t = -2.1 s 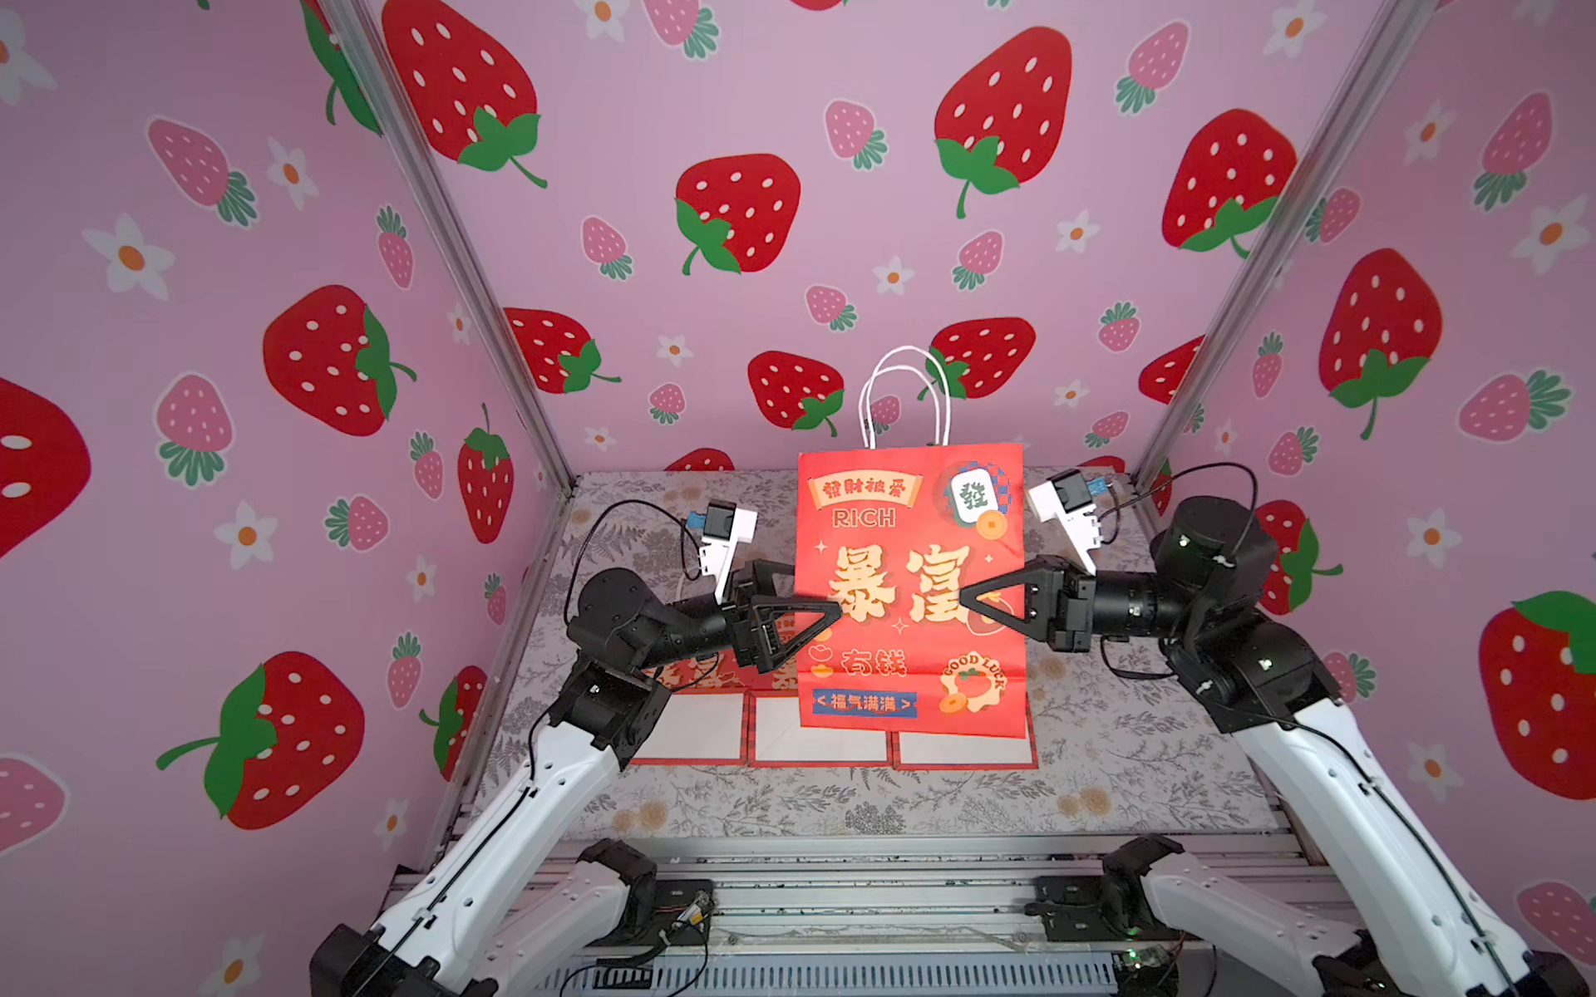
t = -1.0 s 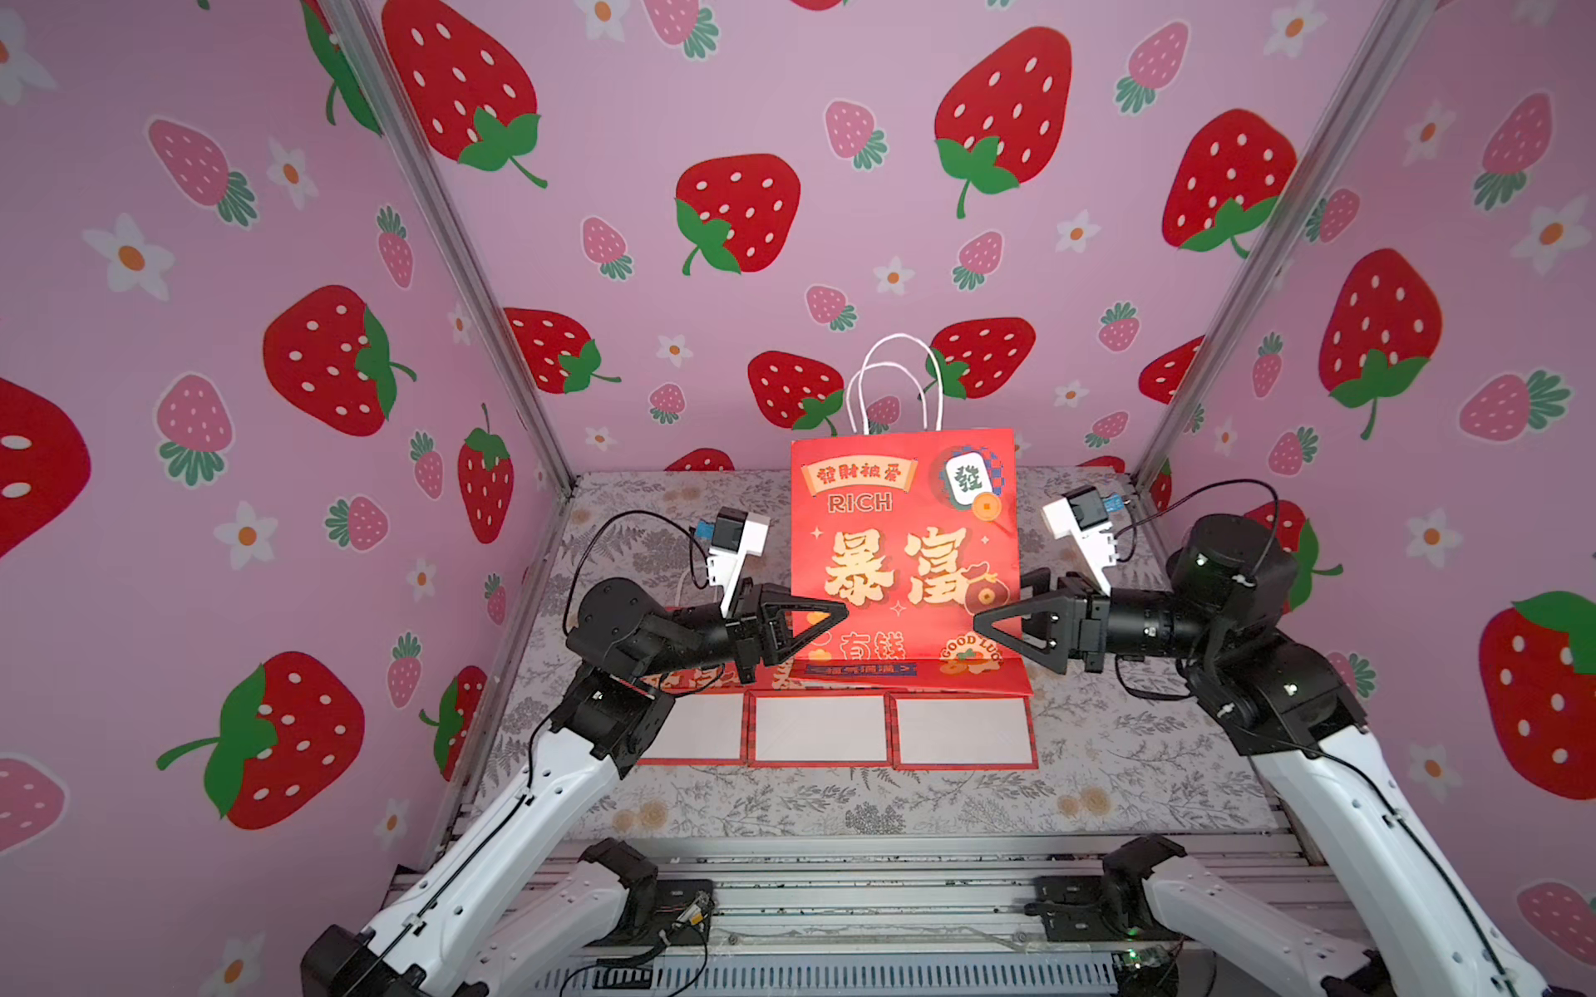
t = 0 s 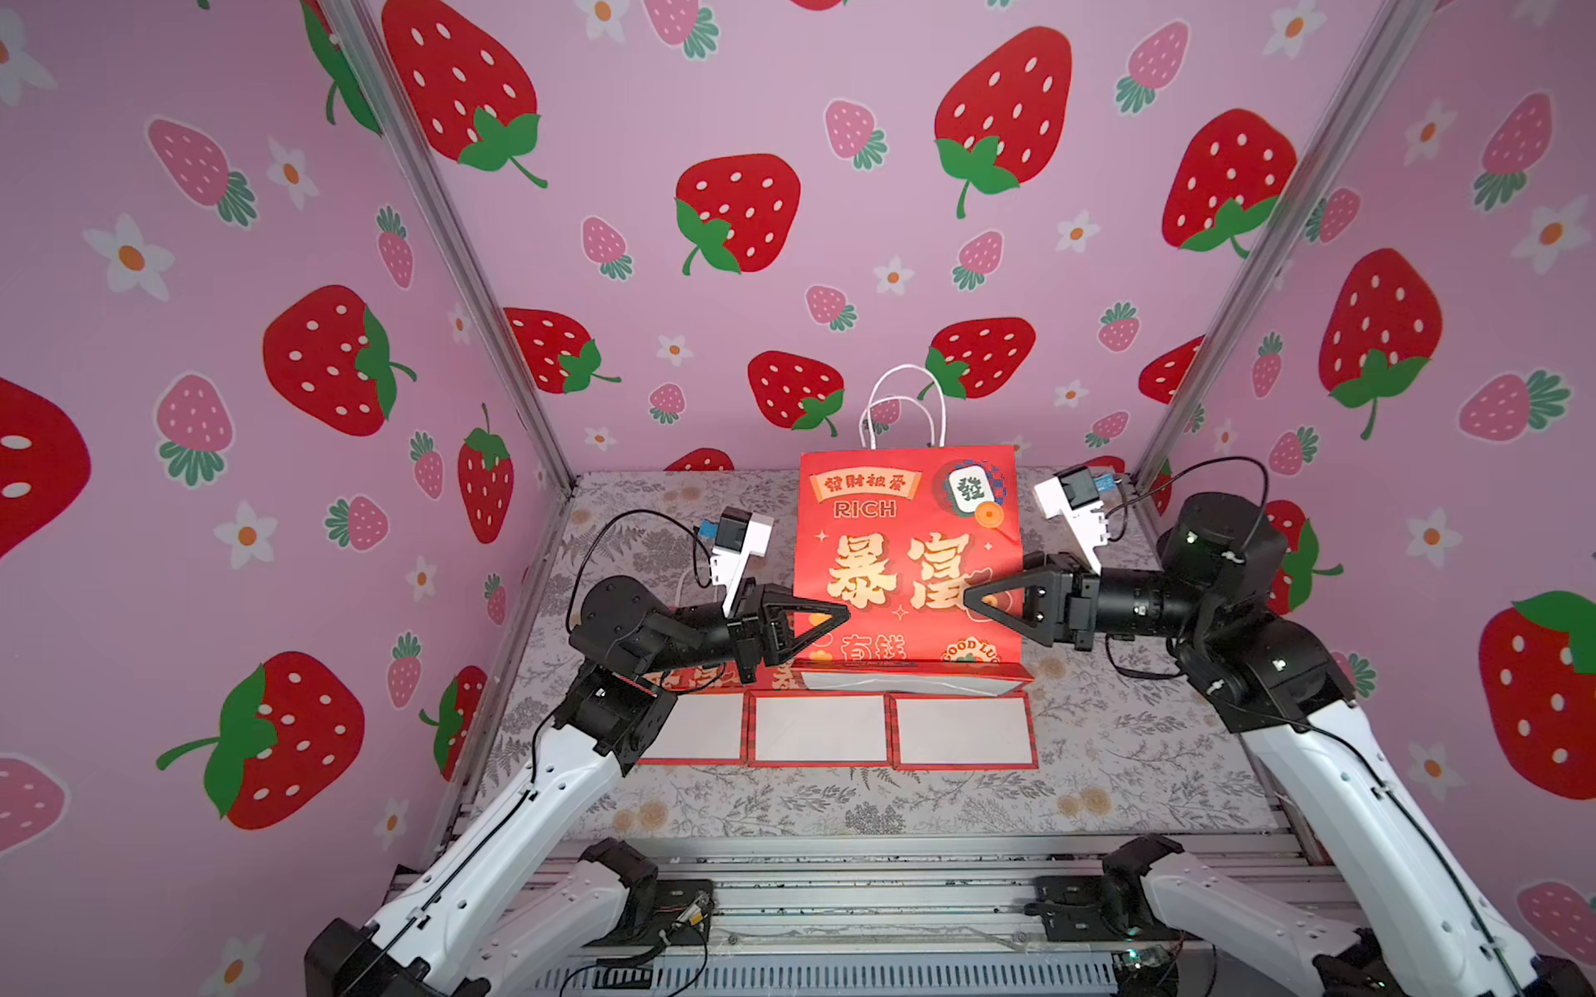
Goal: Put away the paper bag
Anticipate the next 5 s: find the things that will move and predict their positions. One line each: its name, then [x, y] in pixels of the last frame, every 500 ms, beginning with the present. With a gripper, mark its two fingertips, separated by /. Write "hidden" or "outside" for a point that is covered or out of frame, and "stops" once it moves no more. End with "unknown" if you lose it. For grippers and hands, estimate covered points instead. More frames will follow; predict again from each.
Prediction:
red paper bag with white handles: [910, 566] [908, 558] [931, 552] [945, 517] [907, 531] [875, 550] [870, 553] [869, 563] [861, 606] [863, 610] [870, 587]
left gripper: [850, 608]/[850, 613] [853, 608]/[853, 613] [799, 578]/[828, 616] [795, 578]/[826, 606] [790, 568]/[830, 598] [808, 572]/[828, 587] [820, 577]/[827, 583] [816, 582]/[823, 588] [803, 580]/[811, 586] [809, 585]/[816, 590] [826, 595]/[832, 600]
right gripper: [960, 593]/[960, 601] [948, 556]/[948, 563] [959, 550]/[959, 555] [975, 512]/[975, 516] [942, 518]/[942, 523] [914, 540]/[914, 545] [912, 569]/[912, 576] [906, 584]/[906, 592] [899, 621]/[899, 628] [902, 624]/[902, 631] [910, 602]/[910, 610]

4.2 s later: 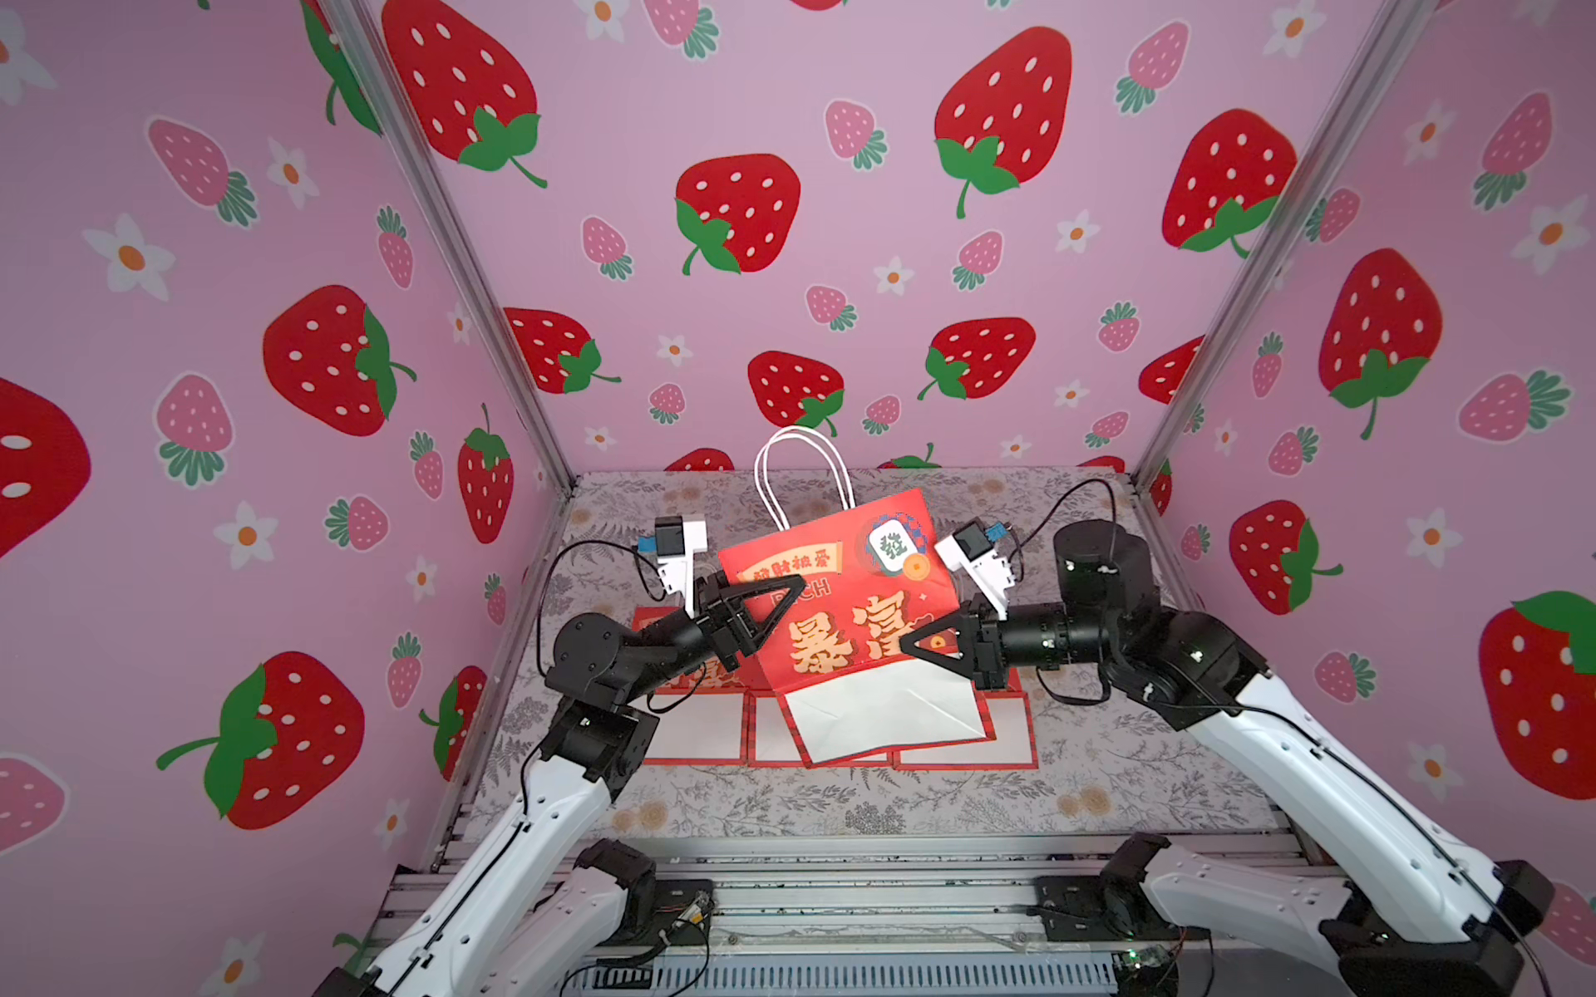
red paper bag with white handles: [858, 626] [865, 602] [872, 579] [877, 559] [877, 554] [887, 559] [908, 565] [923, 572] [925, 581] [927, 571] [921, 565]
left gripper: [798, 578]/[806, 583] [815, 588]/[822, 593] [832, 598]/[838, 603] [845, 605]/[850, 610] [844, 600]/[849, 606] [852, 599]/[857, 606] [859, 600]/[864, 608] [862, 601]/[867, 606] [865, 599]/[870, 606] [861, 608]/[866, 616] [864, 612]/[869, 618]
right gripper: [898, 638]/[898, 646] [905, 617]/[905, 624] [912, 595]/[912, 603] [924, 578]/[924, 586] [946, 575]/[946, 585] [941, 574]/[941, 583] [957, 575]/[957, 583] [964, 584]/[964, 591] [967, 598]/[967, 605] [978, 589]/[978, 598] [975, 582]/[975, 591]

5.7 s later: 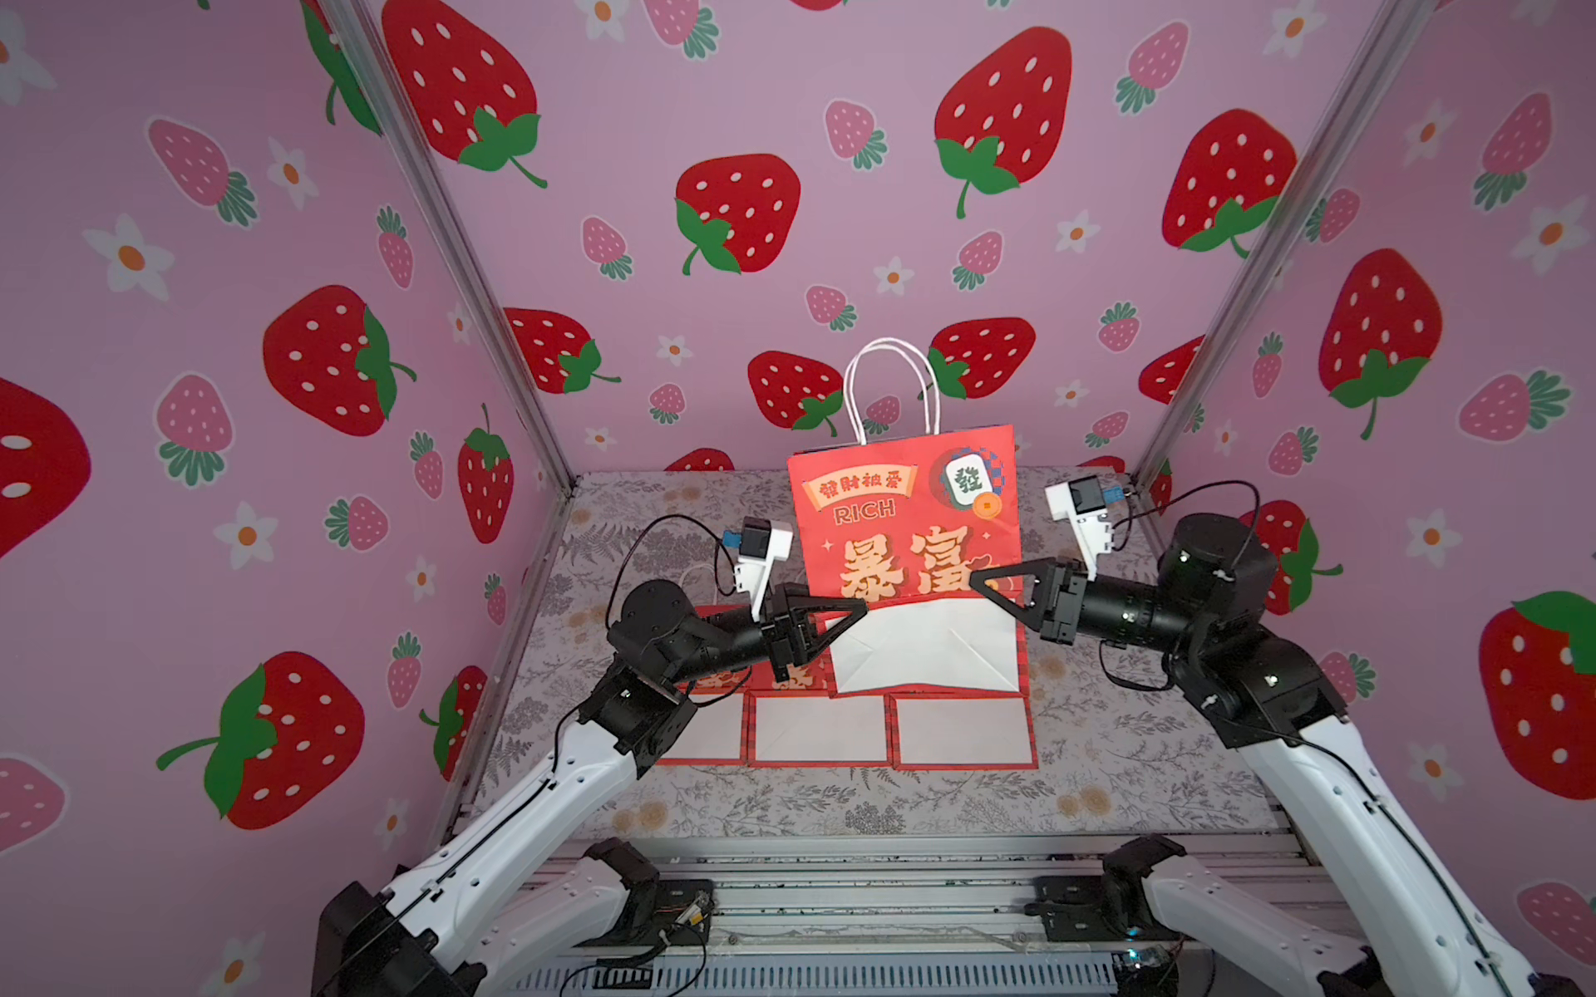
red paper bag with white handles: [913, 558] [910, 551] [908, 547] [908, 555] [904, 572] [899, 590] [964, 601] [1031, 619] [1081, 638] [1090, 651] [1090, 658]
left gripper: [863, 601]/[868, 606] [865, 603]/[870, 608] [860, 594]/[865, 599] [856, 595]/[861, 600] [861, 602]/[866, 607] [871, 609]/[876, 614] [941, 615]/[946, 620] [1006, 627]/[1011, 632] [1054, 643]/[1059, 648] [1061, 656]/[1066, 661] [1059, 663]/[1064, 668]
right gripper: [967, 573]/[967, 581] [965, 568]/[965, 576] [962, 565]/[962, 572] [974, 548]/[963, 559] [1036, 533]/[1000, 548] [1124, 523]/[1058, 542] [1158, 527]/[1082, 547] [1167, 534]/[1089, 554] [1171, 540]/[1092, 560] stops

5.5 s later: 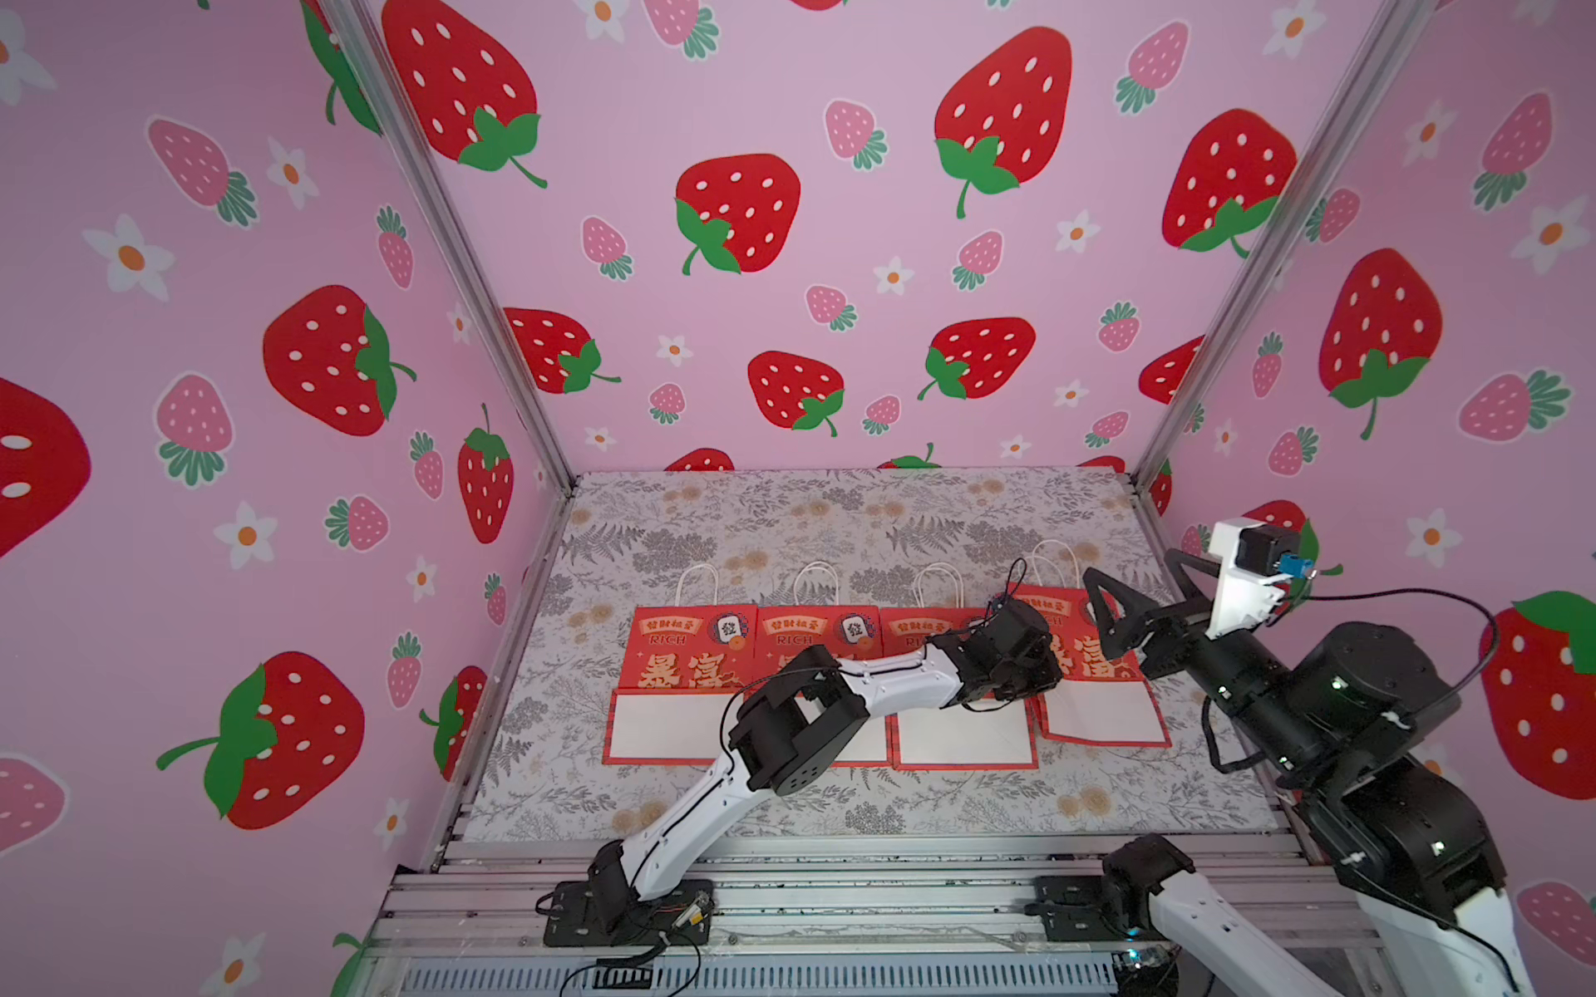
left gripper: [1057, 670]/[1062, 675] [1071, 663]/[1076, 674] [1085, 656]/[1090, 673] [1088, 656]/[1093, 682] [1092, 652]/[1097, 687] [1094, 646]/[1099, 685] [1079, 647]/[1084, 685] [1077, 642]/[1082, 680] [1065, 619]/[1067, 662] [1009, 583]/[1005, 636] [901, 593]/[898, 643]
right gripper: [1167, 551]/[1087, 571] [1172, 555]/[1091, 575] [1177, 558]/[1095, 578] [1186, 563]/[1102, 583] [1195, 567]/[1109, 587] [1200, 568]/[1112, 588] [1200, 568]/[1112, 588] [1199, 568]/[1111, 588] [1187, 566]/[1101, 586] [1162, 562]/[1079, 580] [1126, 571]/[1068, 597]

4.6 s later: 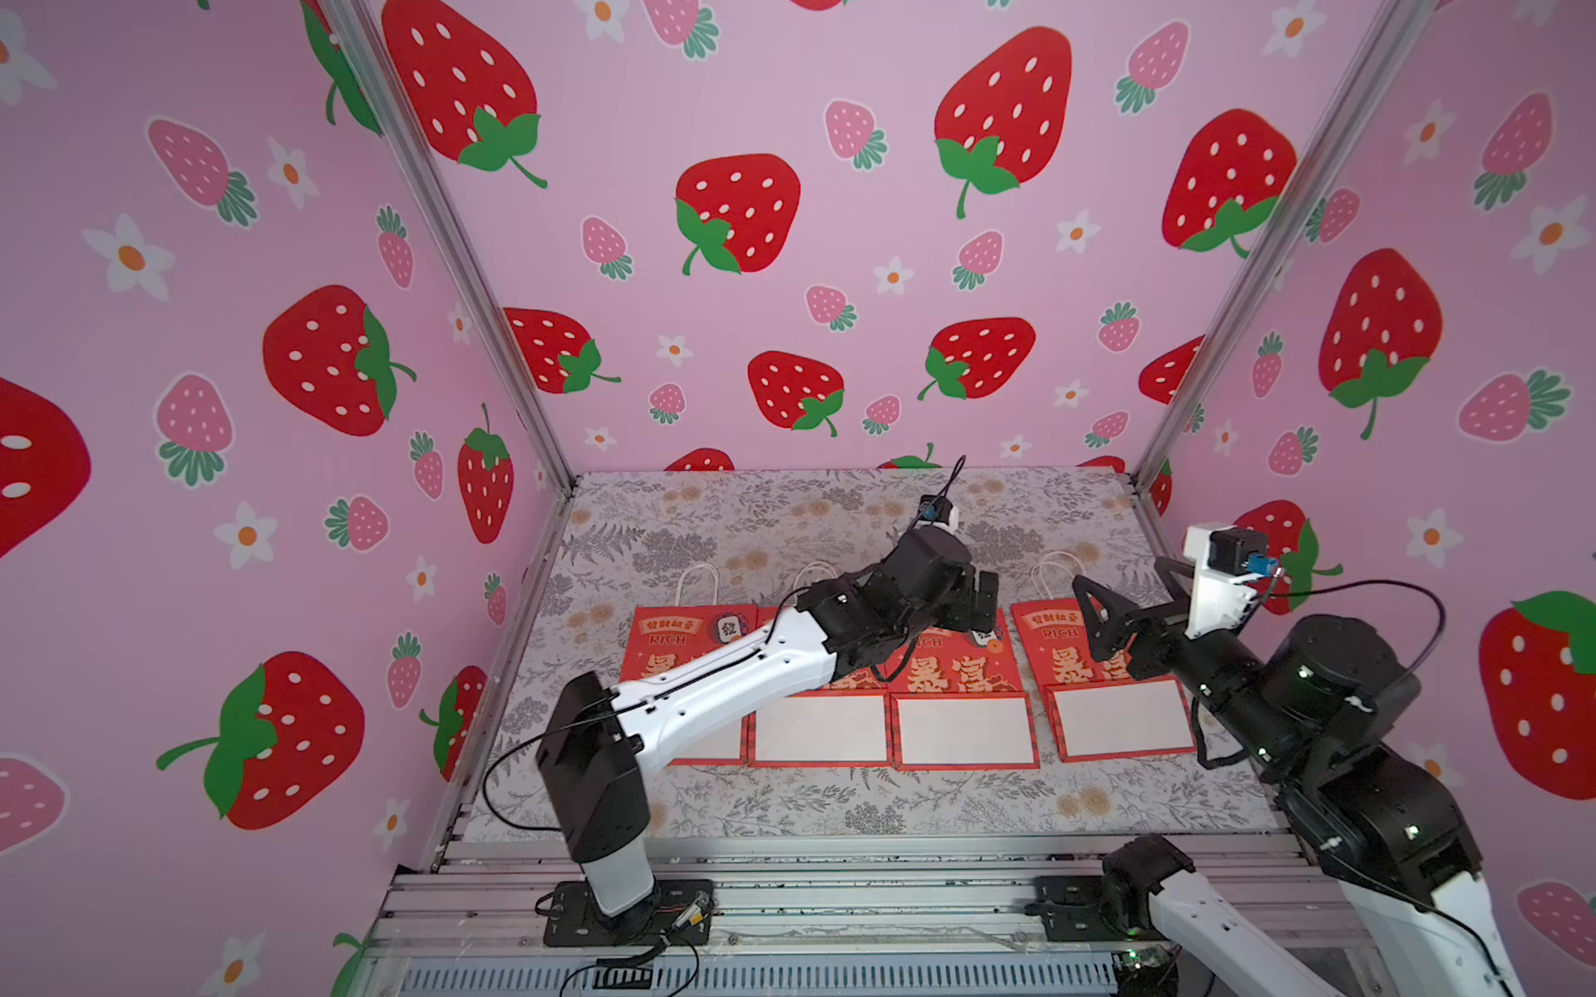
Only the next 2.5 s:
left gripper: [997, 576]/[993, 631] [877, 598]/[874, 646] [756, 619]/[756, 662] [713, 630]/[713, 669] [712, 622]/[712, 662] [706, 606]/[708, 648]
right gripper: [1157, 561]/[1075, 578] [1119, 573]/[1066, 601] [1080, 586]/[1058, 624] [1065, 602]/[1056, 642] stops

